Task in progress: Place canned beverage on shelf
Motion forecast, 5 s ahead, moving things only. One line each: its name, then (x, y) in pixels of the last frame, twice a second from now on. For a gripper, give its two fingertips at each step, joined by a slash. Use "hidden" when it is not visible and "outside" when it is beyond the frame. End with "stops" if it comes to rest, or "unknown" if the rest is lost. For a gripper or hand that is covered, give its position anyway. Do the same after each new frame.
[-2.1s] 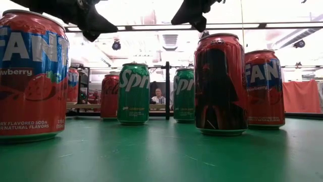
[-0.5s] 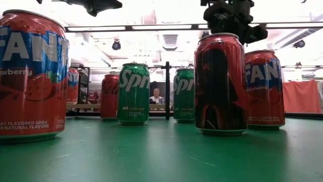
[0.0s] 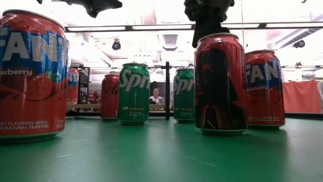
green Sprite can: (187, 95) (187, 95) (187, 95) (187, 95) (183, 83) (174, 52) (159, 34) (155, 49) (150, 65) (149, 75) (151, 80)
robot's left gripper: (122, 5)/(122, 5) (123, 6)/(123, 6) (124, 7)/(124, 7) (124, 7)/(124, 7) (125, 8)/(125, 8) (125, 8)/(125, 8) (120, 4)/(120, 4) outside outside stops
robot's right gripper: (194, 47)/(194, 47) (192, 48)/(193, 51) (185, 68)/(184, 69) (189, 82)/(186, 81) (188, 82)/(188, 82) (176, 39)/(177, 45) (153, 4)/(155, 13) (138, 22)/(142, 26) (143, 51)/(147, 54) (147, 69)/(150, 70) (149, 73)/(151, 74)

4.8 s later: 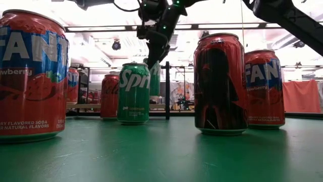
green Sprite can: (151, 78) (150, 83) (151, 84) stops
robot's left gripper: (114, 1)/(114, 1) (114, 1)/(114, 1) (114, 4)/(114, 4) (114, 4)/(114, 4) (114, 6)/(114, 6) (112, 10)/(112, 10) stops
robot's right gripper: (149, 69)/(151, 71) (148, 76)/(150, 77) (149, 78)/(152, 78) (147, 72)/(150, 72) (145, 56)/(151, 57) (137, 42)/(141, 47) (150, 64)/(150, 64) (150, 68)/(150, 68) (149, 71)/(150, 71) stops

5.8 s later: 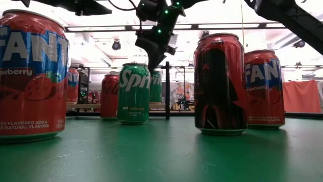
robot's right gripper: (150, 72)/(150, 72) (141, 67)/(141, 67) (144, 75)/(144, 75) (145, 76)/(145, 76) (143, 72)/(143, 72) (152, 74)/(153, 74) (152, 76)/(152, 76) (145, 73)/(146, 73) (149, 77)/(149, 77) (150, 77)/(150, 77) (152, 50)/(152, 50)

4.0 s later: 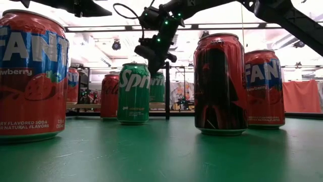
robot's left gripper: (112, 14)/(112, 14) (112, 14)/(112, 14) (112, 14)/(112, 14) (114, 8)/(114, 8) (139, 22)/(139, 22) (153, 57)/(153, 57) (157, 73)/(157, 73) (158, 76)/(158, 76) (157, 75)/(157, 75) (149, 64)/(149, 64) (147, 73)/(147, 73)
robot's right gripper: (149, 77)/(149, 77) (150, 77)/(150, 77) (152, 50)/(152, 50) (167, 15)/(167, 15) (181, 26)/(181, 26) (186, 20)/(186, 20) stops

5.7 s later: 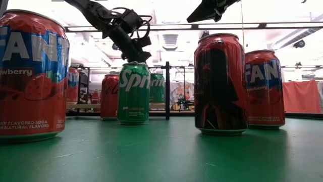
robot's left gripper: (148, 72)/(148, 72) (148, 73)/(148, 73) (150, 73)/(150, 73) (150, 73)/(150, 73) (150, 78)/(150, 78) (148, 78)/(148, 78) (148, 66)/(148, 66) (128, 42)/(128, 42) (108, 46)/(107, 46) (110, 60)/(106, 58) (116, 62)/(112, 61)

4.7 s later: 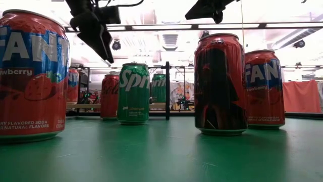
red Coca-Cola can: (113, 97) (113, 97) (113, 97) (113, 96) (114, 89) (115, 83) (119, 75) (131, 65) (139, 75) (136, 82) hidden
robot's left gripper: (112, 63)/(107, 60) (117, 65)/(113, 63) (117, 74)/(114, 74) (116, 82)/(114, 83) (116, 83)/(115, 83) (117, 77)/(115, 78) (123, 58)/(121, 57) (134, 51)/(132, 52) (141, 62)/(140, 62) (139, 70)/(139, 71) (138, 72)/(138, 73)

